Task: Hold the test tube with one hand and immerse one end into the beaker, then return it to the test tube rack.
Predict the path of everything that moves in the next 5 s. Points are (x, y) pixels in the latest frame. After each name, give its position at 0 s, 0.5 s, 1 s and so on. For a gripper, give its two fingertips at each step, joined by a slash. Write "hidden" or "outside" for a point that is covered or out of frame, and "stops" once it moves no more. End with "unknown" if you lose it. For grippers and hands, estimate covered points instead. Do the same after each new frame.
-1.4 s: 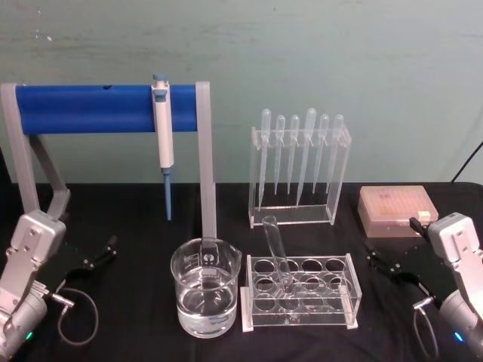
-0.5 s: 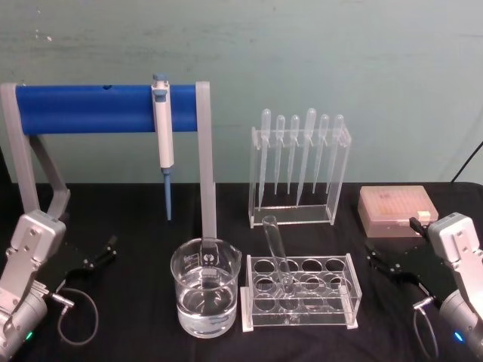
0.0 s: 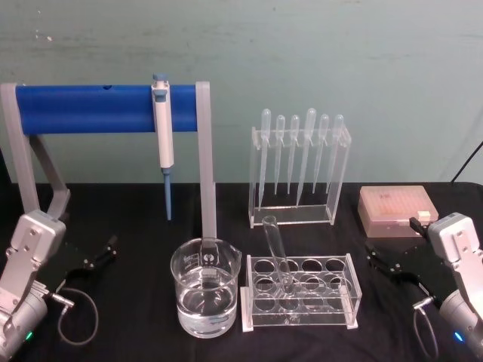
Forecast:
glass test tube: (281, 269) (281, 269) (281, 269) (281, 269) (281, 269) (281, 269) (281, 269) (281, 269) (281, 269) (288, 265) (289, 259)
robot's right gripper: (369, 246)/(411, 223) (367, 242)/(409, 219) (372, 251)/(416, 224) (334, 296)/(367, 258) (316, 286)/(344, 248) (296, 267)/(321, 231) (281, 264)/(306, 227) (277, 261)/(302, 225) (278, 259)/(300, 226) (284, 251)/(295, 235) (287, 247)/(294, 238)

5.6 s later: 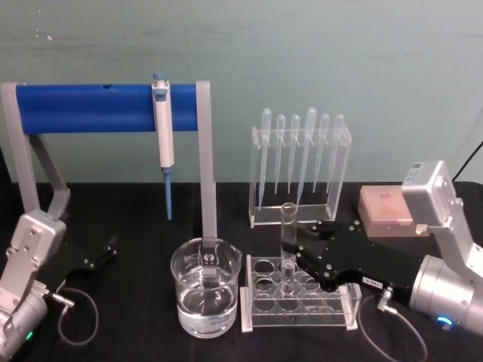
glass test tube: (288, 250) (298, 226) (300, 205) (273, 177) (231, 168) (206, 193) (202, 220) (207, 231) (209, 241) (208, 249) (208, 254)
robot's right gripper: (287, 242)/(294, 231) (300, 218)/(308, 207) (300, 197)/(309, 187) (271, 165)/(280, 156) (230, 157)/(238, 147) (202, 182)/(210, 172) (201, 212)/(208, 201) (207, 222)/(214, 211) (207, 234)/(214, 222) (208, 241)/(214, 230) (206, 248)/(213, 236)

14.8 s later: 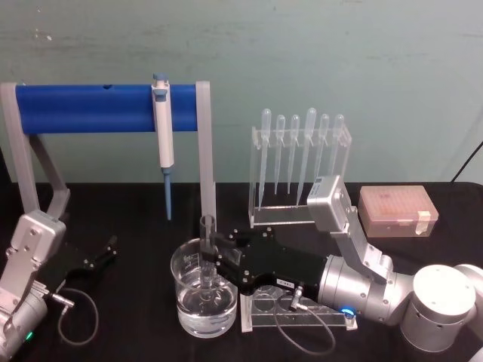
glass test tube: (208, 259) (208, 256) (208, 253) (210, 247) (223, 227) (236, 208) (266, 217) (304, 242) (325, 257) (326, 257) (313, 244)
robot's right gripper: (206, 252)/(212, 241) (206, 252)/(212, 241) (205, 251)/(212, 239) (206, 241)/(212, 228) (215, 219)/(222, 206) (231, 195)/(238, 182) (266, 198)/(273, 185) (307, 237)/(314, 224) (331, 255)/(339, 242) (332, 252)/(339, 240) (313, 244)/(320, 231)

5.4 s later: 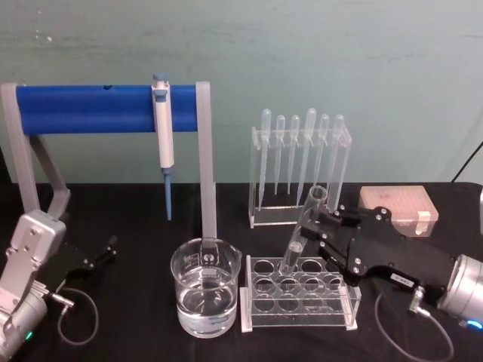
glass test tube: (301, 232) (296, 219) (296, 233) (299, 242) (302, 250) (305, 251) (303, 261) (300, 268) (297, 272) (297, 276) (297, 280)
robot's right gripper: (305, 227)/(312, 215) (298, 215)/(306, 203) (299, 227)/(307, 215) (302, 239)/(309, 228) (305, 244)/(312, 233) (307, 247)/(314, 236) (307, 255)/(314, 245) (301, 263)/(308, 252) (299, 266)/(306, 256) (295, 270)/(307, 251) (288, 279)/(314, 242)

